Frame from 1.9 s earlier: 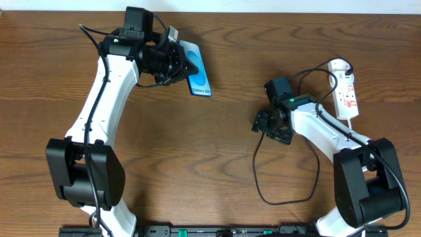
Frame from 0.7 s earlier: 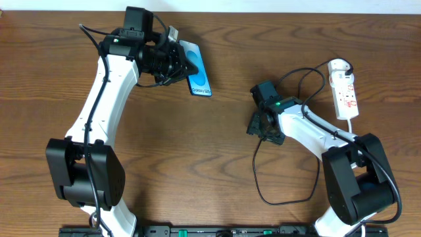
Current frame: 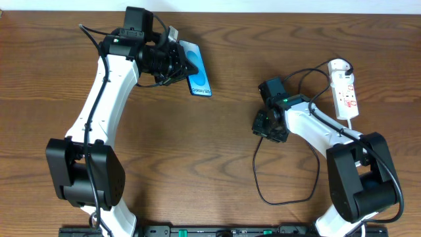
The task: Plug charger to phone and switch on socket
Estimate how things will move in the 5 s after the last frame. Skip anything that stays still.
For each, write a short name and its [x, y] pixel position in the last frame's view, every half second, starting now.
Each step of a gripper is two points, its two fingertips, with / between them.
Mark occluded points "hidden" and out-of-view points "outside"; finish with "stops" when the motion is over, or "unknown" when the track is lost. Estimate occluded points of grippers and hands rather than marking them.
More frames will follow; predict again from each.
blue-screen Galaxy phone: [195, 68] [195, 68] [195, 68] [195, 68] [195, 68] [195, 68] [206, 53] [220, 34] [236, 29] [245, 27] [250, 27]
black charging cable: [297, 142] [297, 142] [297, 142] [297, 142] [297, 142] [298, 142] [295, 137] [291, 131] [288, 125] [285, 121] [282, 118]
robot's left gripper: [196, 70]/[197, 70] [196, 70]/[197, 70] [196, 70]/[197, 70] [196, 70]/[197, 70] [196, 70]/[197, 70] [196, 70]/[197, 70] [201, 63]/[202, 63] [222, 38]/[222, 38] [242, 36]/[242, 36] [242, 28]/[242, 28] [249, 31]/[250, 31]
robot's right gripper: [257, 132]/[266, 136] [256, 133]/[265, 137] [259, 134]/[265, 137] [260, 134]/[264, 136] [261, 134]/[265, 136] [264, 135]/[264, 136] [261, 134]/[261, 134] [248, 111]/[248, 111] [244, 104]/[244, 104] [248, 95]/[248, 95] [248, 89]/[248, 89]

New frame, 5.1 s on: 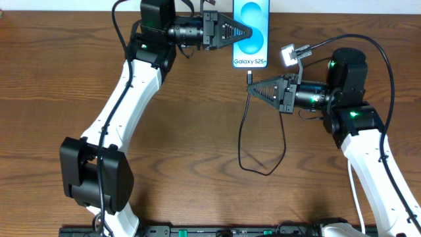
robot's right gripper: [248, 88]/[248, 88] [247, 86]/[247, 86] [248, 86]/[248, 86] [248, 85]/[248, 85] [248, 85]/[248, 85] [248, 84]/[248, 84] [252, 81]/[252, 81] [253, 80]/[253, 80] [252, 77]/[252, 77] stops

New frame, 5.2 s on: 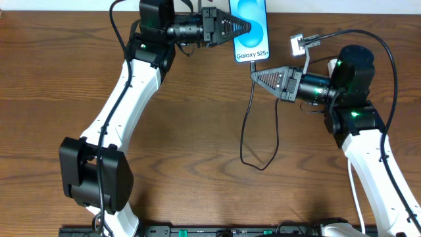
blue-screen Galaxy phone: [249, 21] [251, 26] [231, 53] [229, 83] [231, 107] [230, 107] [229, 106] [228, 106] [227, 107] stops
black charging cable: [277, 113] [277, 114] [276, 121] [282, 131] [287, 139] stops
robot's left gripper: [251, 28]/[251, 28] [254, 34]/[254, 34] [231, 57]/[232, 56] [231, 92]/[232, 92] [231, 110]/[232, 110] [230, 110]/[231, 110] [229, 109]/[230, 109] [228, 109]/[229, 109] [225, 110]/[228, 110] [217, 112]/[225, 111] [214, 112]/[229, 110]
robot's right gripper: [252, 74]/[252, 74] [252, 71]/[257, 71] [251, 84]/[266, 90] [258, 88]/[280, 96] [260, 91]/[283, 99] [260, 93]/[283, 102] [260, 93]/[283, 102] [260, 93]/[283, 102] [261, 93]/[284, 103] [261, 95]/[285, 104] [261, 98]/[285, 106]

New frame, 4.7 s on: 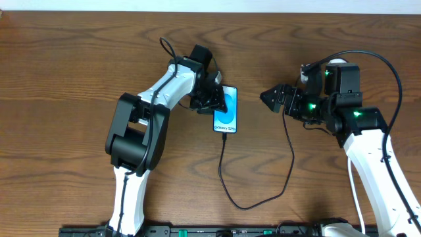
robot's left gripper: [216, 113]/[226, 111] [211, 111]/[228, 109] [180, 76]/[208, 77] [171, 67]/[202, 67] stops
robot's right gripper: [261, 96]/[285, 105] [261, 103]/[286, 110] [271, 98]/[301, 106] [329, 59]/[362, 75] [370, 65]/[399, 86] [366, 80]/[389, 103] [359, 86]/[382, 108] [357, 85]/[378, 108] [354, 85]/[373, 108] [354, 86]/[373, 109] [350, 87]/[369, 110]

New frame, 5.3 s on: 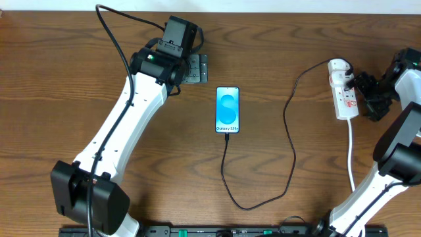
robot's right gripper: [348, 89]/[366, 113] [362, 93]/[384, 120] [332, 116]/[358, 141] [327, 124]/[353, 149] [327, 124]/[353, 149] [326, 124]/[352, 149] [326, 127]/[352, 151] [331, 116]/[362, 133] [313, 127]/[351, 129] [308, 130]/[347, 130] [310, 132]/[348, 134]

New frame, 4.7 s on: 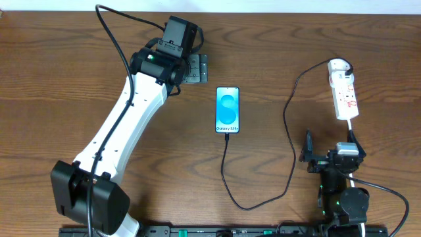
robot's left gripper: [170, 67]/[201, 67] [170, 67]/[201, 67] [170, 67]/[201, 67] [170, 67]/[201, 67] [170, 67]/[201, 67] [170, 67]/[201, 67] [170, 67]/[201, 67] [170, 67]/[201, 67] [170, 67]/[201, 67] [159, 82]/[191, 83] [145, 100]/[176, 101]
robot's right gripper: [309, 130]/[347, 131] [310, 133]/[348, 135] [308, 133]/[346, 135] [306, 133]/[344, 135] [303, 134]/[339, 134] stops

